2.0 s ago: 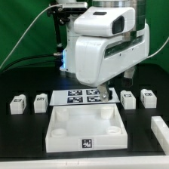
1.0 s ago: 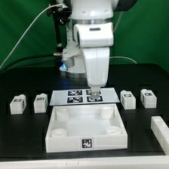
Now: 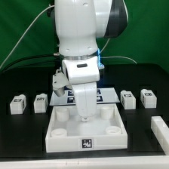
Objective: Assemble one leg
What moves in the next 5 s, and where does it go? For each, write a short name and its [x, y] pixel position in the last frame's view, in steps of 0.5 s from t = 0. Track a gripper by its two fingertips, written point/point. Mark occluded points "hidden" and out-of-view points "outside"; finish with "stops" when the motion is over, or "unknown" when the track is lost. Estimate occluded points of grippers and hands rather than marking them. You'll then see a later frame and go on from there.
white square tabletop: [86, 128] [91, 130] [95, 133] [102, 136] [117, 139] [123, 140] stops
gripper: [85, 119]/[83, 110] [84, 115]/[83, 114] [84, 115]/[83, 114] [96, 119]/[95, 118] [112, 123]/[112, 121] [114, 123]/[114, 122] [115, 129]/[112, 117] [115, 130]/[111, 117] [120, 112]/[122, 100] [136, 95]/[151, 87] [137, 93]/[160, 88]

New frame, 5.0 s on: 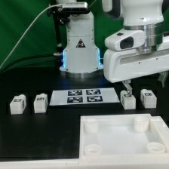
white table leg with tags: [148, 98] [148, 98] [148, 98] [148, 98] [148, 98] [151, 98] [151, 98] [150, 95] [145, 78] [141, 73] [133, 61]
gripper: [137, 93]/[160, 88] [141, 92]/[165, 88] [139, 90]/[162, 87] [141, 92]/[164, 89] [141, 98]/[163, 96] [144, 99]/[159, 97] [147, 99]/[157, 98] [147, 99]/[157, 98] [139, 72]/[150, 69] [134, 70]/[147, 68] [126, 55]/[141, 53]

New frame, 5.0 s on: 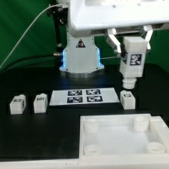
white table leg with tags: [133, 61] [125, 78] [136, 91] [146, 102] [148, 116] [152, 122] [157, 125] [159, 126] [158, 128] [158, 129] [158, 129]
gripper: [126, 55]/[141, 53] [117, 71]/[132, 70] [125, 85]/[141, 82] [140, 100]/[155, 96] [136, 116]/[150, 111] [146, 116]/[160, 112] [148, 121]/[162, 116] [150, 122]/[164, 117] [144, 124]/outside [141, 125]/outside [140, 125]/outside

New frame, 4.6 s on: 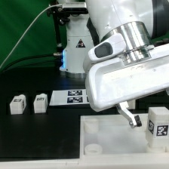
white table leg with tags: [158, 129] [158, 129] [158, 129] [158, 129] [158, 129] [158, 129] [156, 129] [154, 129] [153, 129] [156, 130] [157, 130]
gripper: [141, 125]/outside [140, 121]/outside [141, 111]/outside [148, 110]/outside [152, 118]/outside [141, 131]/outside [148, 128]/[166, 123] [145, 128]/[163, 126] [144, 124]/[156, 127] [145, 123]/[156, 128] [143, 117]/outside

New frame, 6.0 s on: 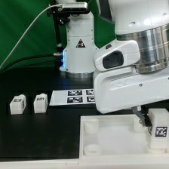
white table leg with tags: [158, 130] [154, 131] [153, 131] [157, 131] [157, 131] [157, 131] [155, 132] [156, 132] stops
gripper: [149, 124]/outside [147, 123]/[164, 124] [151, 122]/[161, 126] [146, 121]/[167, 125] [140, 125]/outside [144, 129]/[167, 122] [147, 126]/[164, 127] [154, 124]/[161, 130] [150, 121]/outside [141, 126]/outside [143, 128]/outside

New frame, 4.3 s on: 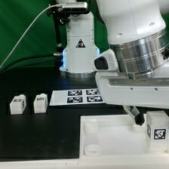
white square tabletop: [124, 140] [124, 140] [124, 140] [124, 140] [124, 140] [124, 140] [124, 140] [124, 140] [124, 139] [123, 136] [124, 139]
gripper: [144, 123]/outside [140, 129]/outside [149, 126]/[166, 126] [156, 124]/[165, 130] [156, 122]/[166, 133] [146, 123]/outside [139, 128]/outside [149, 127]/[166, 127] [155, 123]/[164, 130] [159, 123]/[160, 132] [161, 118]/[163, 133]

